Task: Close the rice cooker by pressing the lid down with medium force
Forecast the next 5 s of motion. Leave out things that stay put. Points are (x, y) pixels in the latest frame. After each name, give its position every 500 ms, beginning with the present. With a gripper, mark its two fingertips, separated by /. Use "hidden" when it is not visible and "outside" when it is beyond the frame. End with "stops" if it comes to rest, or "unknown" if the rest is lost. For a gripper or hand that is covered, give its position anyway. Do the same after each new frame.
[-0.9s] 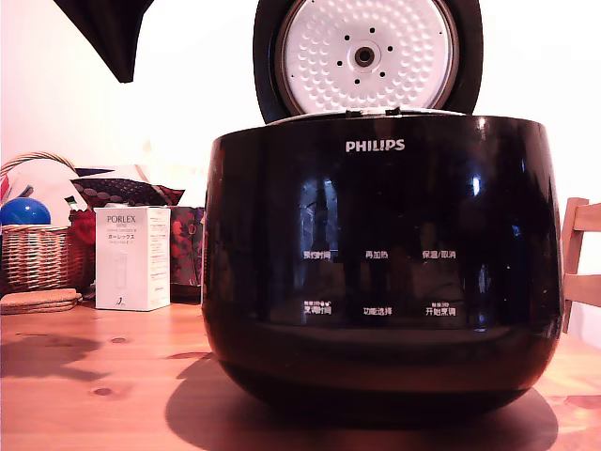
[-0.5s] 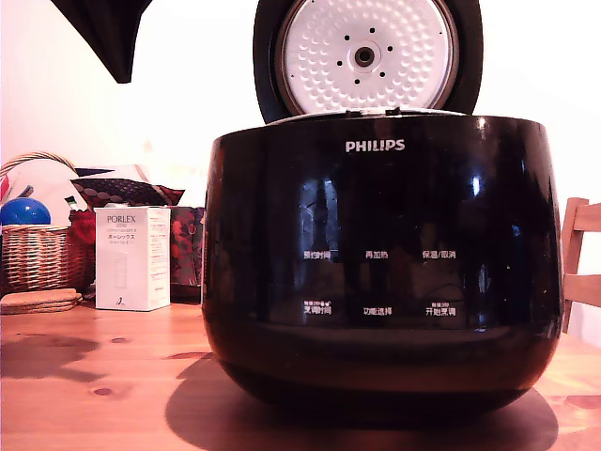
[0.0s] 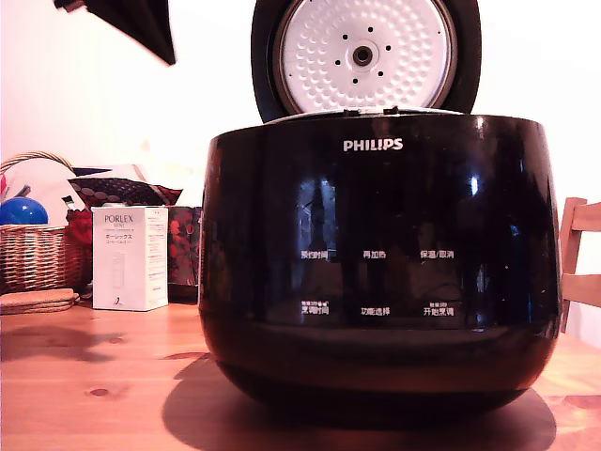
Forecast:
black rice cooker lid: (365, 42) (363, 41) (362, 41) (362, 41) (362, 39) (366, 37) (369, 44) (372, 44) (373, 47) (375, 51) (376, 54)
black robot gripper: (170, 65)/(175, 62) (209, 7)/(213, 4) (247, 18)/(250, 14) (294, 5)/(297, 1) outside outside outside outside outside outside outside

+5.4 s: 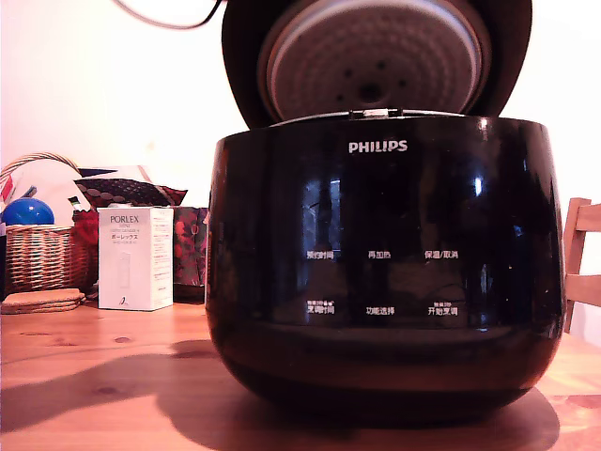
black rice cooker lid: (377, 55) (379, 62) (381, 70) (381, 79) (381, 80) (381, 81) stops
black robot gripper: outside (329, 13)/(333, 10) (340, 38)/(345, 36) (345, 56)/(350, 53) (343, 56)/(347, 54) (340, 56)/(345, 54) (341, 58)/(346, 56) (350, 61)/(355, 59) (359, 65)/(364, 63) (332, 62)/(336, 60) (284, 62)/(287, 59)

